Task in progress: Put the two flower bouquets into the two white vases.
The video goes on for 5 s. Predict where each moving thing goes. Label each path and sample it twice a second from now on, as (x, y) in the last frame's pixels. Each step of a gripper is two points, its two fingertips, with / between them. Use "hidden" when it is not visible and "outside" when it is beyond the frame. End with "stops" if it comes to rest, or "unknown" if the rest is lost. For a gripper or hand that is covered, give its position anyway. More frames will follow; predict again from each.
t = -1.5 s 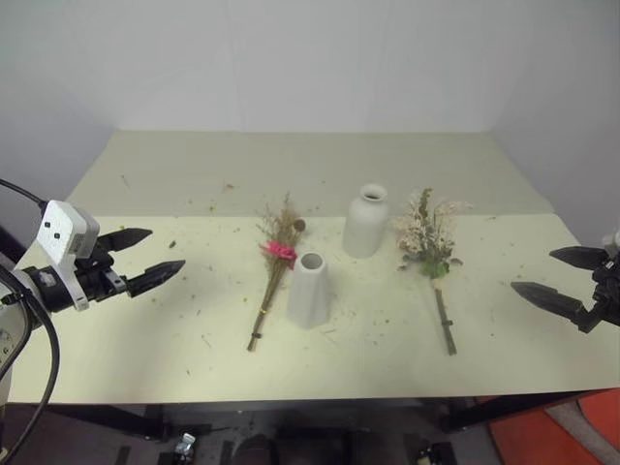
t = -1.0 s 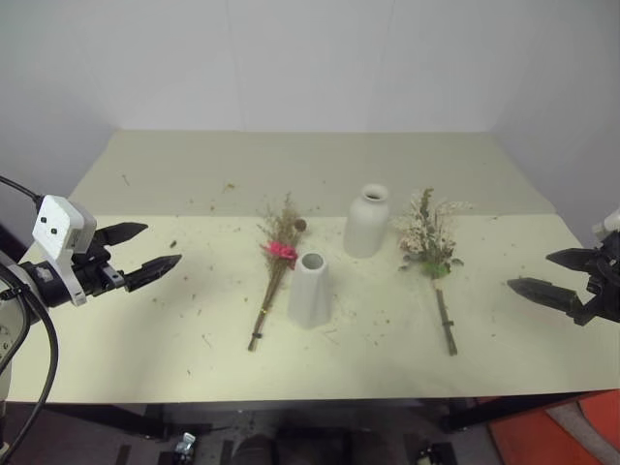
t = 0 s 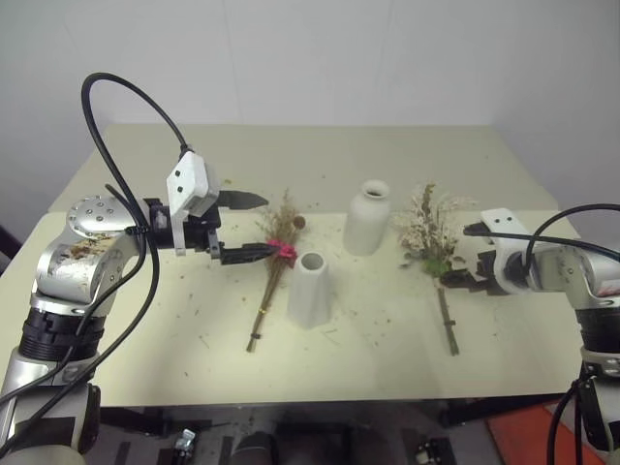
cream flower bouquet with green leaves: (432, 254) (432, 250) (431, 247) (466, 133) (456, 48) (425, 51) (406, 75) (390, 97) (361, 131) (364, 130) (369, 132)
left gripper: (269, 201)/(281, 247) (268, 206)/(280, 251) (266, 210)/(278, 255) (259, 206)/(273, 251) (250, 202)/(267, 245) (246, 201)/(267, 243) (244, 203)/(265, 244) (242, 201)/(264, 242) (242, 201)/(265, 242) (196, 201)/(228, 226) (219, 256)/(240, 262)
right gripper: (463, 231)/(439, 280) (451, 247)/(436, 278) (438, 264)/(433, 276) (458, 166)/(453, 171) (431, 82)/(424, 84) (395, 97)/(389, 99) (381, 125)/(374, 128) (369, 152)/(362, 154) (386, 170)/(353, 180) (434, 185)/(397, 203) (431, 238)/(407, 277)

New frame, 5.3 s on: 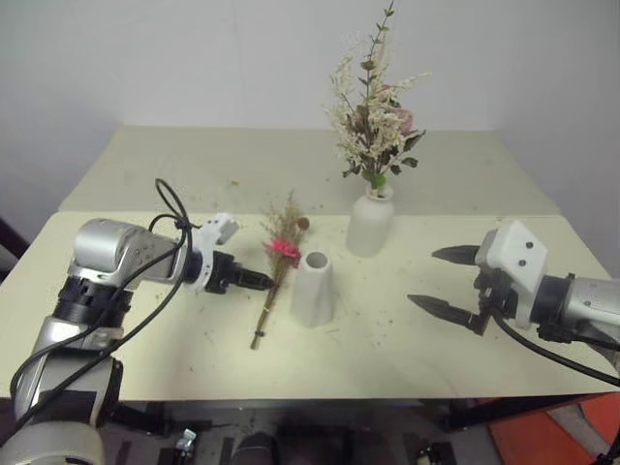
dried bouquet with bright pink flowers: (277, 262) (277, 262) (282, 259) (287, 253) (244, 137) (226, 60) (261, 80) (296, 101) (319, 126) (330, 143) (332, 176)
left gripper: (270, 280)/(275, 285) (281, 282)/(289, 291) (279, 285)/(285, 292) (277, 283)/(281, 288) (259, 194)/(265, 198) (259, 137)/(266, 141) (285, 158)/(292, 162) (312, 180)/(317, 184) (324, 206)/(330, 210) (329, 223)/(333, 228) (326, 223)/(323, 256)
right gripper: (430, 254)/(407, 294) (441, 245)/(412, 282) (440, 243)/(410, 279) (441, 241)/(410, 277) (466, 242)/(440, 289) (474, 250)/(449, 301) (478, 254)/(449, 304) (481, 259)/(449, 307) (476, 257)/(444, 307) (473, 259)/(443, 309) (472, 262)/(444, 312)

